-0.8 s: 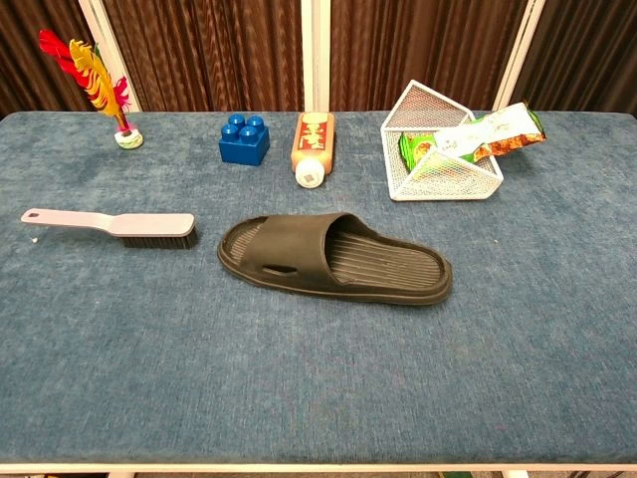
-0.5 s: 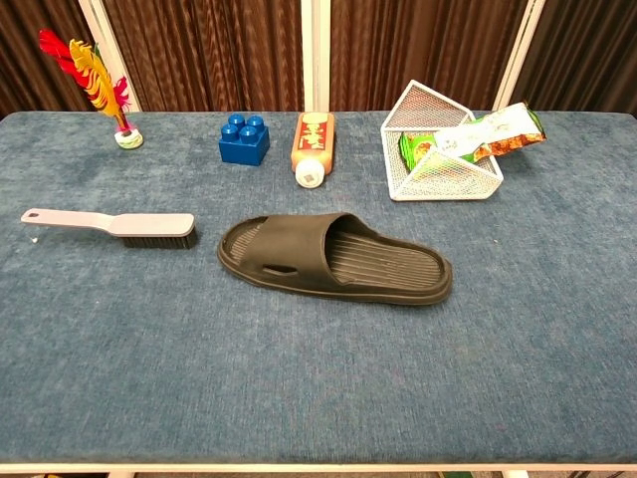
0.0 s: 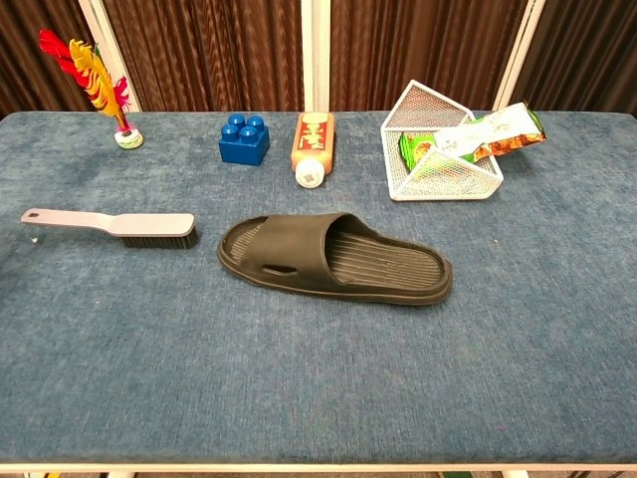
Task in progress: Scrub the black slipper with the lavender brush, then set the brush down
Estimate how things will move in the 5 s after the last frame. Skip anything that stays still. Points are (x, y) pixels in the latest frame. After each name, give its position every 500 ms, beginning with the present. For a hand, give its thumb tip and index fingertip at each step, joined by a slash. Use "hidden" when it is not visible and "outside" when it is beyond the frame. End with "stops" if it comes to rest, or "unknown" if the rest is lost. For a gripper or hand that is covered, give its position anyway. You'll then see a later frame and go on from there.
lavender brush: (115, 227) (115, 227) (115, 227) (115, 227) (115, 218) (118, 193) (135, 170) (155, 181) (164, 188) (166, 188) (194, 202)
black slipper: (333, 259) (333, 259) (333, 259) (333, 259) (333, 259) (333, 259) (333, 259) (324, 256) (320, 253) (314, 248) (315, 243)
left robot hand: outside (59, 234)/(101, 184) (76, 243)/(100, 207) (90, 251)/(104, 217) (93, 236)/(102, 215) (94, 213)/(103, 201) (103, 198)/(118, 187) (121, 209)/(139, 197) (131, 215)/(149, 203) (133, 215)/(152, 202) (159, 224)/(177, 210)
right robot hand: outside outside outside outside outside outside (519, 279)/(460, 162) (448, 295)/(391, 193) (405, 305)/(352, 209) (388, 294)/(342, 215) (392, 279)/(348, 224)

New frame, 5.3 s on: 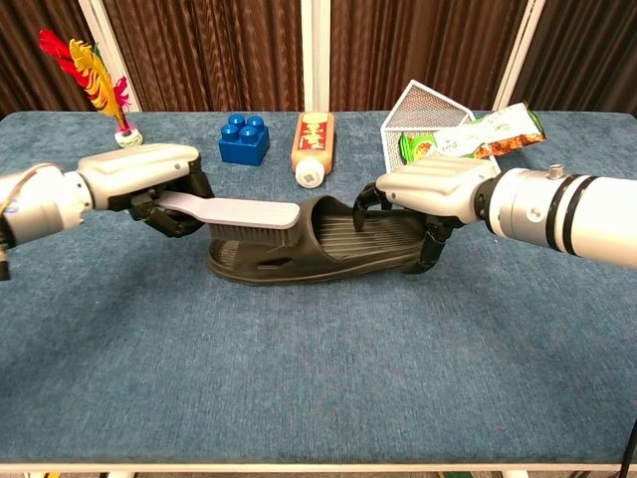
lavender brush: (220, 215) (214, 212) (210, 213) (220, 224) (218, 223) (216, 228) (216, 206) (173, 182) (158, 205) (173, 199) (174, 195)
black slipper: (320, 242) (319, 246) (315, 250) (310, 253) (308, 256) (307, 257) stops
left robot hand: (183, 232)/(201, 218) (183, 224)/(202, 206) (178, 221)/(197, 200) (191, 229)/(210, 206) (189, 226)/(210, 202) (184, 229)/(207, 205) (189, 211)/(205, 187) (141, 189)/(159, 166) (111, 206)/(139, 162) (80, 205)/(108, 112) outside
right robot hand: (405, 271)/(358, 229) (405, 274)/(358, 233) (400, 277)/(354, 237) (397, 281)/(350, 242) (395, 283)/(348, 244) (395, 283)/(348, 245) (397, 285)/(347, 243) (401, 279)/(339, 214) (433, 248)/(356, 155) (505, 198)/(440, 96) outside

